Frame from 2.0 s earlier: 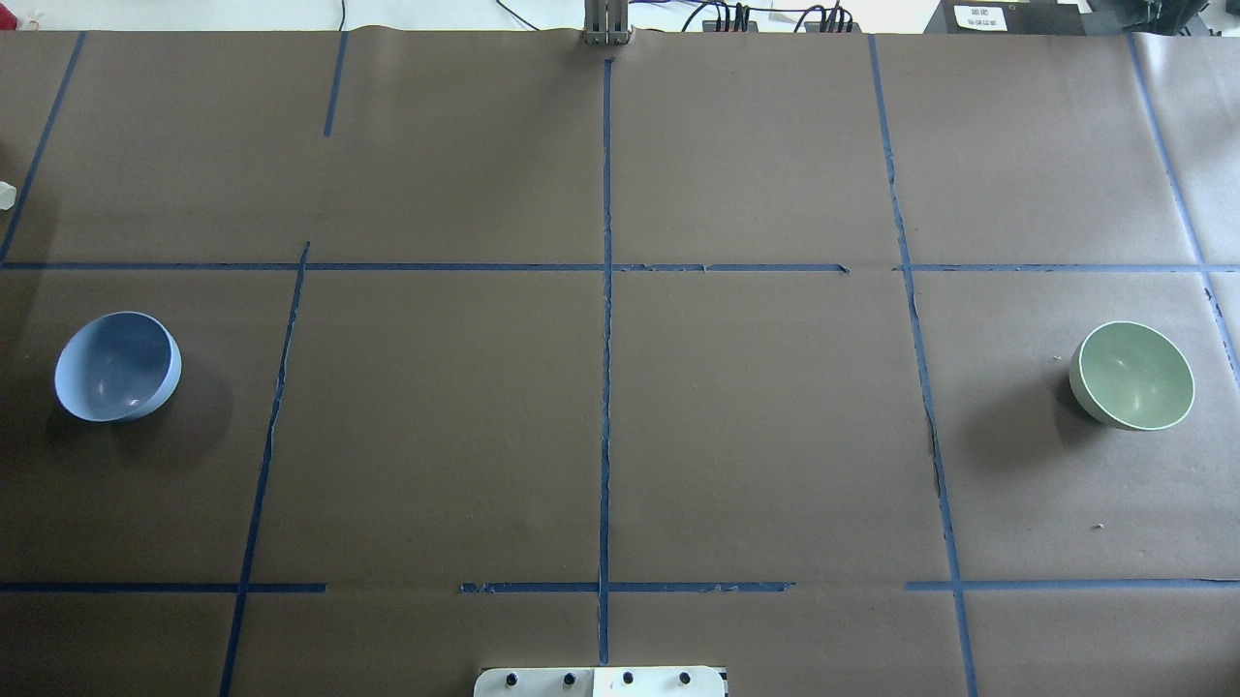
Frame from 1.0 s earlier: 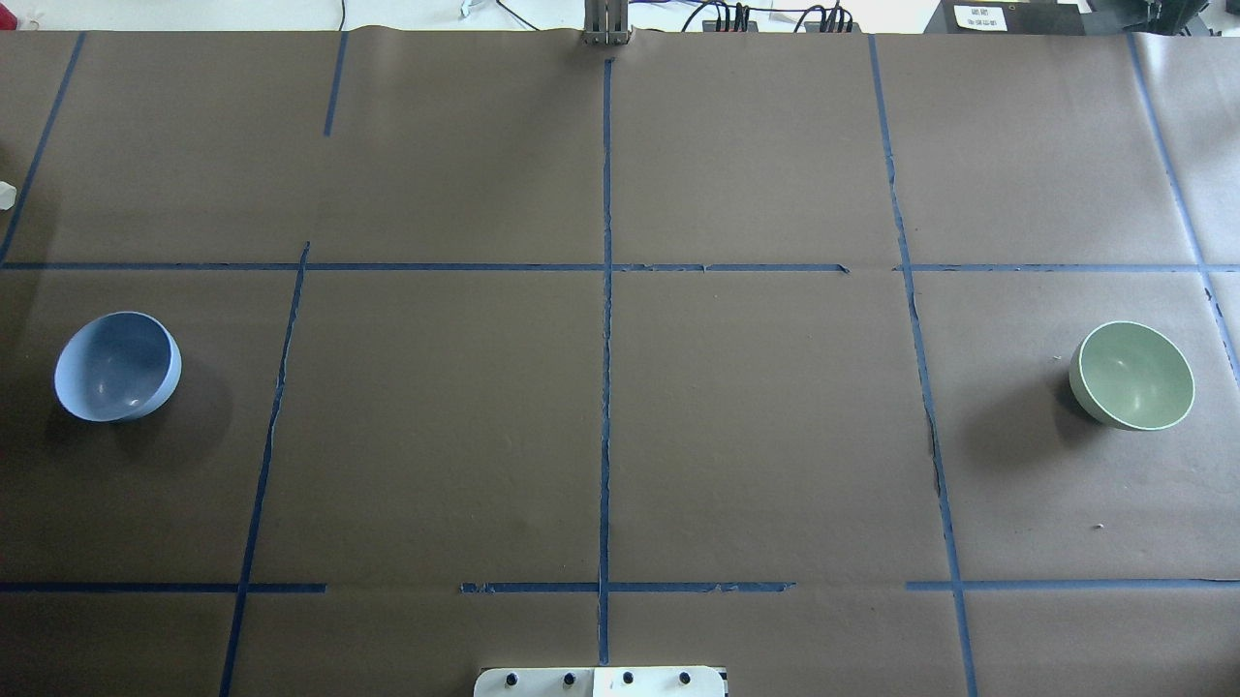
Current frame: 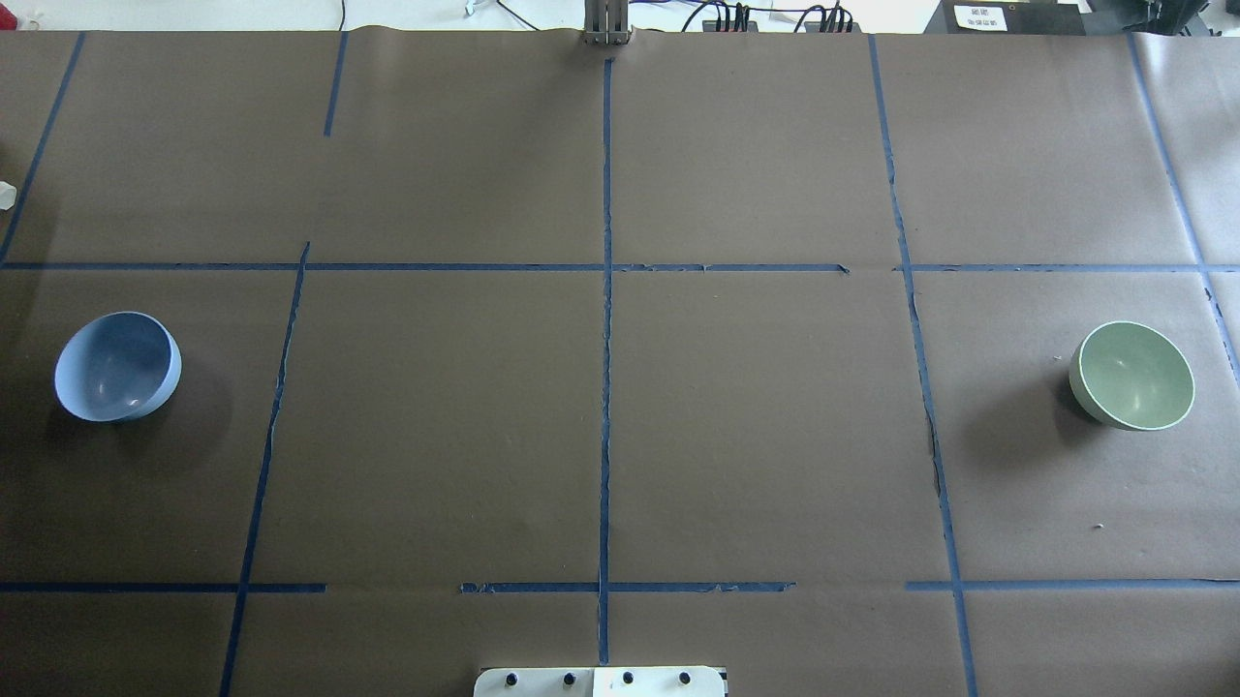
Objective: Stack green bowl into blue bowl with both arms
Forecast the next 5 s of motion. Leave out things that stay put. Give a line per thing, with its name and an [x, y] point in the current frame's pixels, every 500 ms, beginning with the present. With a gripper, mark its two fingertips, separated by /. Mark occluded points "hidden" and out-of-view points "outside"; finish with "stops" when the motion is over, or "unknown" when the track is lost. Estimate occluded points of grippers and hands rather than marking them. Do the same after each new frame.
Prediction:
blue bowl: [118, 366] [118, 366] [118, 366] [119, 366] [126, 370] [178, 345] [369, 286] [554, 313] [595, 351] [607, 366] [608, 370]
robot's left gripper: outside outside/[24, 332] [21, 359]/[84, 355] [43, 370]/[95, 367] [76, 374]/[81, 374] [129, 358]/[132, 357] [331, 304]/[334, 302] [503, 342]/[506, 340] [546, 378]/[549, 377] [552, 390]/[558, 388] [523, 397]/[578, 374]

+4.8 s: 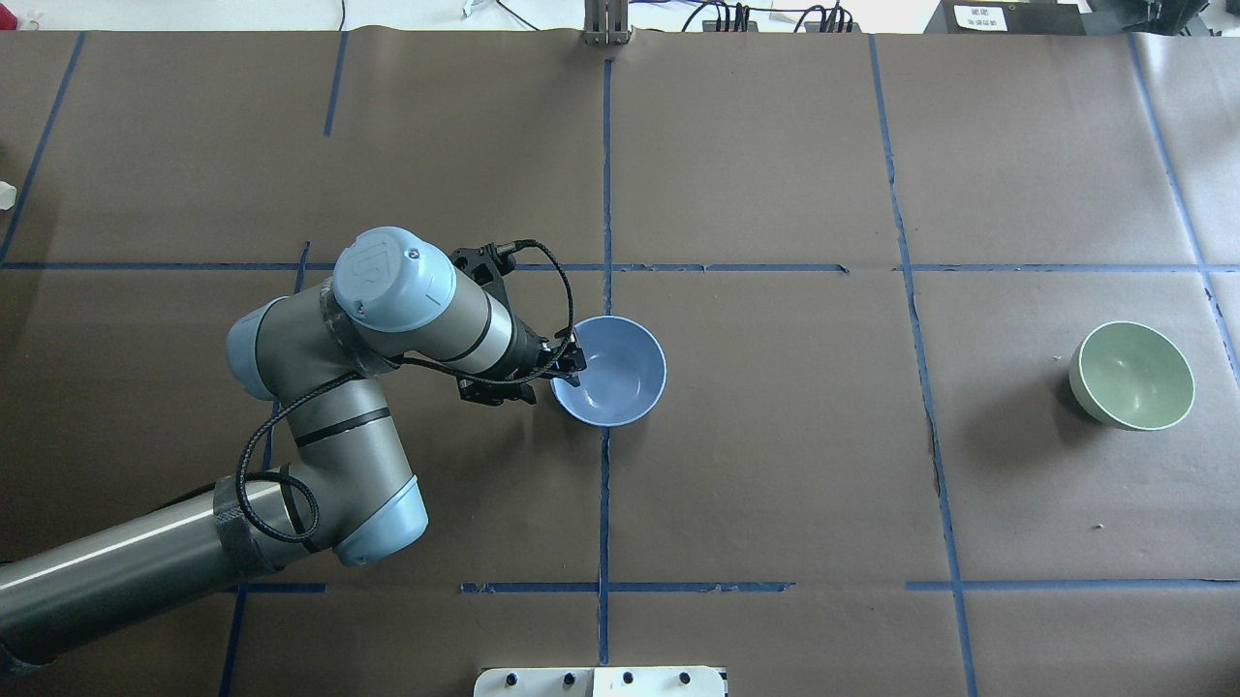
green bowl: [1131, 376] [1131, 376] [1131, 376] [1131, 376] [1131, 376] [1130, 372] [1116, 358] [1082, 318] [978, 259] [830, 243] [663, 300]
robot's left gripper: [537, 395]/[570, 382] [500, 386]/[567, 357] [450, 361]/[523, 328] [379, 355]/[461, 330] [341, 348]/[426, 326] [335, 341]/[420, 319] [323, 344]/[408, 322] [241, 330]/[327, 318] [85, 311]/[174, 310] outside/[62, 304] outside/[36, 319]
robot's right gripper: outside outside outside [1180, 343]/outside [1161, 371]/[1222, 379] [1165, 376]/[1185, 379] [1155, 378]/[1157, 378] [1115, 333]/[1118, 334] [1024, 266]/[1027, 267] [870, 255]/[874, 256] [706, 313]/[710, 314]

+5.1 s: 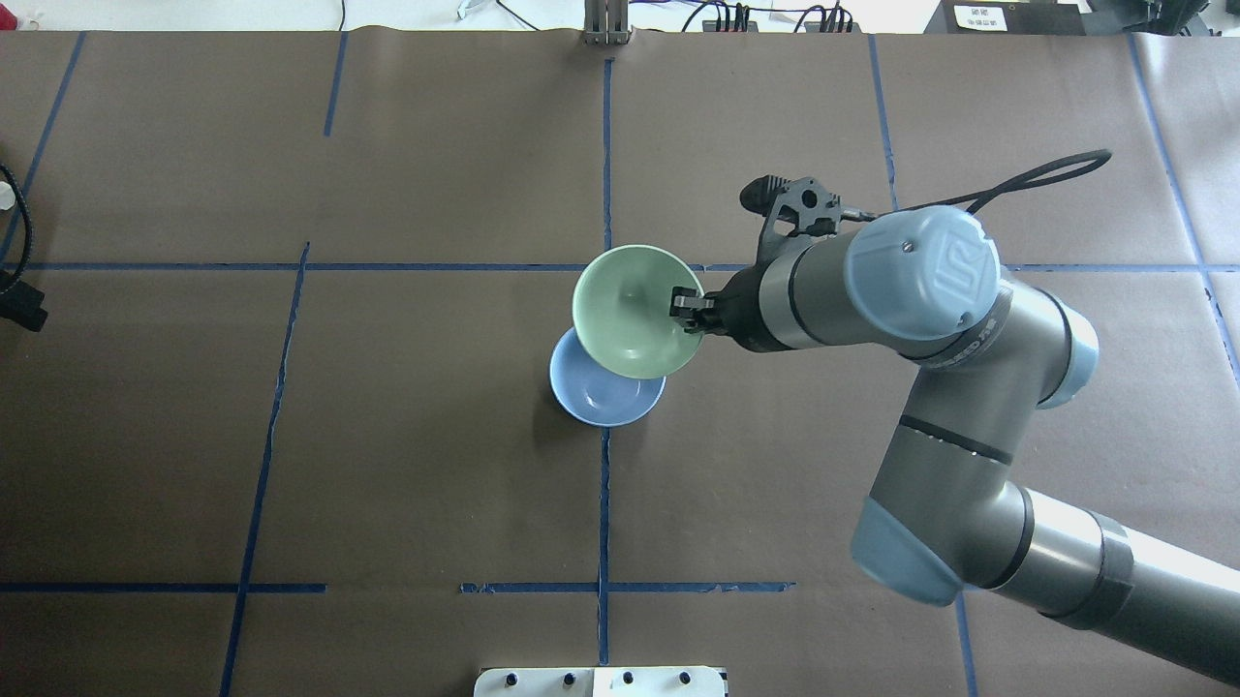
green bowl: [637, 312] [599, 347] [600, 350] [600, 353] [605, 361] stops
robot's left gripper: outside/[35, 320] outside/[32, 325] outside/[33, 323] outside/[32, 324] outside/[33, 324] outside/[34, 323] outside/[26, 325] outside outside outside outside
robot's right gripper: [690, 323]/[694, 324] [648, 362]/[652, 363] [646, 357]/[649, 358] [653, 354]/[656, 355] [636, 348]/[669, 365] [649, 302]/[714, 337] [747, 275]/[823, 293] [943, 256]/[1020, 255] [1155, 257]/[1222, 252] [1225, 251]/outside outside

